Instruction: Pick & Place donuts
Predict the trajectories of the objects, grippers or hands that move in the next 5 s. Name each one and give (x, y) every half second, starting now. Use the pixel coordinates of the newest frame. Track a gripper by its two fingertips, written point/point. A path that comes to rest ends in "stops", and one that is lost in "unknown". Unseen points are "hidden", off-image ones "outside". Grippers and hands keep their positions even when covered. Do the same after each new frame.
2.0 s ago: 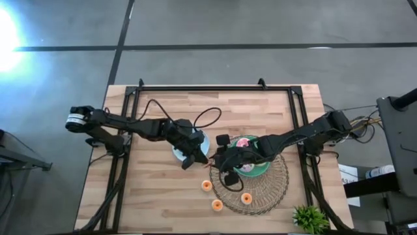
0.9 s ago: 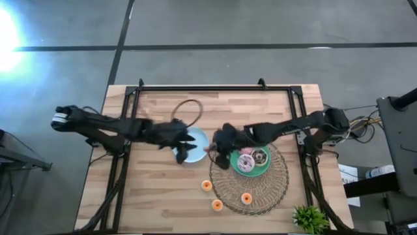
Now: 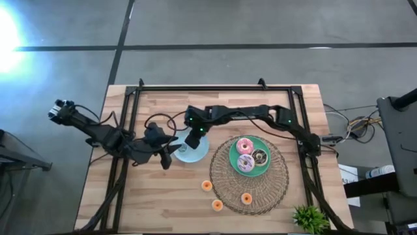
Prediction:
light blue plate: (191, 145) (190, 144) (189, 143) (189, 143) (188, 141) (187, 138) stops
robot's left gripper: (178, 138)/(181, 144) (171, 137)/(174, 142) stops
robot's right gripper: (191, 139)/(191, 139) (190, 131)/(190, 129) (191, 134)/(191, 133) (190, 138)/(190, 138) (194, 140)/(194, 139) (192, 134)/(194, 132) (197, 127)/(198, 125) (201, 134)/(201, 131) (238, 171)/(237, 168) (258, 199)/(253, 191) (254, 205)/(249, 198)

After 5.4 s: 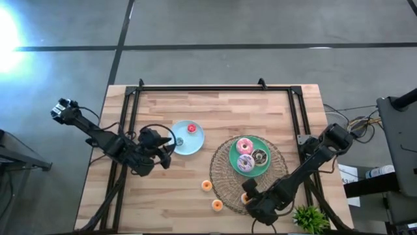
small pink donut: (246, 198) hidden (221, 161) (210, 137) (195, 130) (190, 128) (190, 128) (190, 127) (190, 128) (183, 130) (173, 131)
robot's left gripper: (172, 139)/(176, 144) (172, 140)/(176, 144) (172, 140)/(176, 145) (183, 139)/(186, 145) (188, 135)/(192, 141) (186, 127)/(191, 132) (188, 128)/(193, 133) (190, 127)/(194, 131) (192, 130)/(192, 130) (184, 129)/(184, 129) (175, 139)/(175, 139)
robot's right gripper: (251, 208)/(247, 202) (247, 202)/(245, 197) (238, 191)/(238, 191) (212, 135)/(212, 135) (193, 129)/(193, 129) (190, 128)/(190, 128) (191, 127)/(191, 127) (191, 126)/(191, 126) (190, 130)/(190, 131) (193, 137)/(196, 137) (221, 127)/(226, 123)

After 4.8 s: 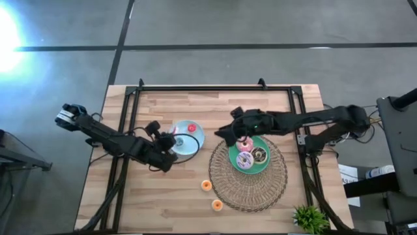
small pink donut: (173, 131) hidden hidden (184, 131) stops
small yellow donut: (207, 185) (207, 185) (207, 185) (207, 185) (207, 185) (207, 185) hidden hidden (207, 185) hidden (194, 165)
robot's left gripper: (175, 133)/(175, 133) (177, 132)/(177, 132) (178, 128)/(179, 128) (183, 130)/(184, 133) (186, 138)/(186, 141) (180, 160)/(181, 163) (177, 162)/(178, 165) (176, 159)/(177, 162) (175, 159)/(176, 162) (175, 158)/(175, 161) (173, 156)/(174, 159)
robot's right gripper: (214, 133)/(218, 130) (222, 125)/(227, 122) (222, 126)/(227, 123) (223, 127)/(228, 123) (226, 146)/(229, 139) (221, 182)/(220, 173) (206, 197)/(206, 187) (202, 196)/(203, 187) (206, 194)/(206, 185) (206, 192)/(207, 187) (200, 185)/(200, 185)

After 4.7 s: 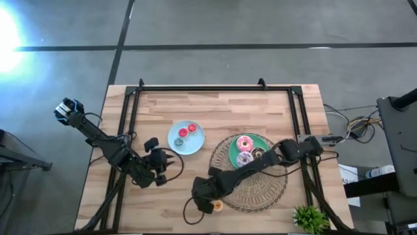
small yellow donut: hidden (194, 165) (196, 138) (196, 134) (196, 130) (195, 129) (195, 130) (188, 135) (190, 143) hidden (196, 144)
robot's left gripper: (174, 158)/(175, 161) (173, 150)/(174, 153) (180, 145)/(182, 149) (189, 131)/(192, 137) (195, 134)/(197, 139) (193, 128)/(197, 133) (195, 131)/(195, 131) (187, 130)/(187, 130) (187, 146)/(187, 146) (193, 143)/(193, 145) (189, 142)/(189, 146)
robot's right gripper: (204, 191)/(205, 190) (194, 170)/(194, 170) (196, 137)/(196, 137) (196, 132)/(196, 132) (195, 129)/(195, 129) (196, 129)/(196, 129) (195, 130)/(195, 131) (199, 140)/(203, 140) (221, 125)/(226, 125) (218, 129)/(223, 128) (219, 139)/(224, 137)

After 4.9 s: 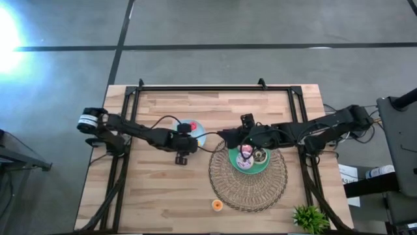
small white donut: (217, 205) (217, 205) hidden (217, 205) (217, 205) (216, 204) hidden hidden (181, 141) (179, 138) (179, 136)
robot's left gripper: (192, 142)/(192, 146) (180, 146)/(180, 151) (174, 148)/(174, 152) (173, 150)/(174, 154) (171, 151)/(172, 156) (173, 151)/(173, 156) (173, 152)/(173, 156) (171, 153)/(171, 158) (169, 149)/(170, 154) (172, 140)/(175, 146) (177, 141)/(180, 147)
robot's right gripper: (218, 132)/(223, 131) (223, 182)/(227, 176) (217, 211)/(219, 204) (218, 219)/(219, 210) (217, 213)/(218, 205) (216, 215)/(216, 207) (213, 204)/(213, 204) (194, 176)/(194, 176) (182, 140)/(182, 140) (179, 135)/(179, 135) (179, 134)/(179, 134)

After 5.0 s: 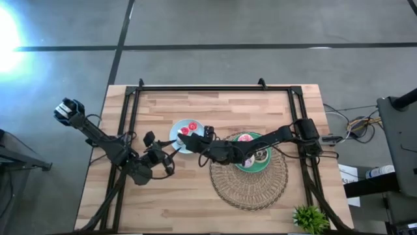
robot's left gripper: (177, 141)/(180, 147) (177, 136)/(181, 142) (178, 136)/(182, 141) (180, 138)/(180, 138) (174, 136)/(174, 136) (175, 135)/(175, 135) (178, 134)/(178, 134) (179, 136)/(180, 140) (178, 138)/(180, 142) (176, 154)/(177, 158) (178, 162)/(177, 166)
robot's right gripper: (179, 134)/(179, 134) (180, 134)/(180, 134) (179, 133)/(179, 133) (178, 137)/(178, 138) (187, 144)/(192, 143) (202, 132)/(208, 130) (202, 134)/(207, 133) (203, 135)/(208, 133) (203, 136)/(209, 134) (224, 141)/(229, 139) (224, 155)/(228, 151)

